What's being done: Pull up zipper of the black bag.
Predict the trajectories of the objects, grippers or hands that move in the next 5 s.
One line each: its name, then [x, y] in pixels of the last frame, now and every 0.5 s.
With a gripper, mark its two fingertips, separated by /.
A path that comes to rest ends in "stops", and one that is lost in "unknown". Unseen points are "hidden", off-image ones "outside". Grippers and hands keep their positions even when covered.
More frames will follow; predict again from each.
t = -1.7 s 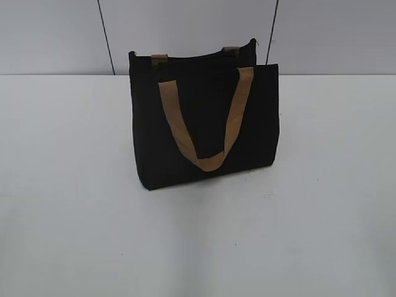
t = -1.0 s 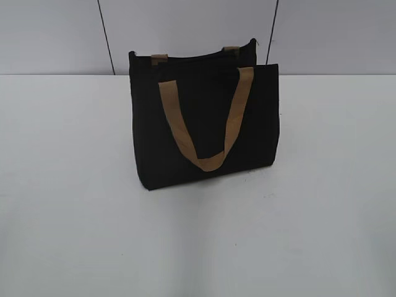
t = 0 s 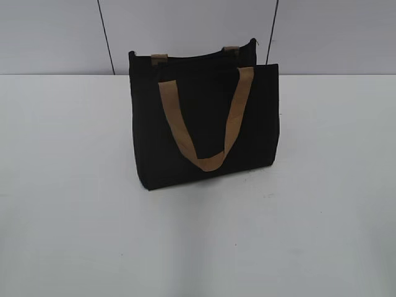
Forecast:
metal zipper pull with ring: hidden hidden hidden hidden hidden hidden hidden [126, 64] [138, 68] [146, 70] [147, 71]
robot's left gripper: outside outside outside/[4, 121] [75, 126]/[87, 144] [118, 121]/[126, 137] [142, 123]/[149, 139] [141, 126]/[143, 128] [132, 91]/[133, 92] [120, 80]/[120, 81] [116, 68]/[117, 69] [116, 68]/[117, 70]
robot's right gripper: outside outside outside outside outside outside outside outside [204, 28]/[227, 24] [156, 50]/[177, 41] [137, 67]/[158, 66]

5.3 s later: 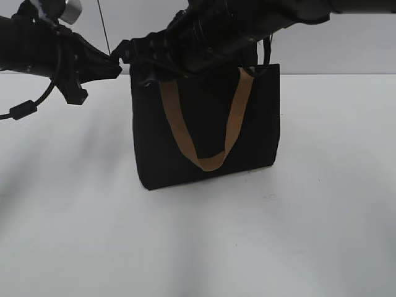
metal zipper pull with ring: [147, 72] [149, 72] [151, 71] [157, 75] [166, 65] [177, 57] [228, 50] [249, 51] [241, 59] stops
robot's left gripper: [116, 68]/[117, 69] [116, 68]/[117, 69] [116, 69]/[117, 70] [105, 96]/[106, 97] [85, 103]/[85, 104] [77, 102]/[78, 103] [77, 102]/[77, 103] [77, 102]/[78, 103] [71, 94]/[87, 108] [14, 88]/[40, 97] outside
robot's right gripper: [137, 76]/[158, 75] [140, 76]/[155, 76] [146, 74]/[150, 74] [152, 79]/[156, 79] [180, 71]/[180, 71] [184, 61]/[184, 61] [244, 55]/[244, 55] [267, 56]/[267, 56] [270, 35]/[294, 33] [327, 41]/[356, 30] [393, 42]/outside

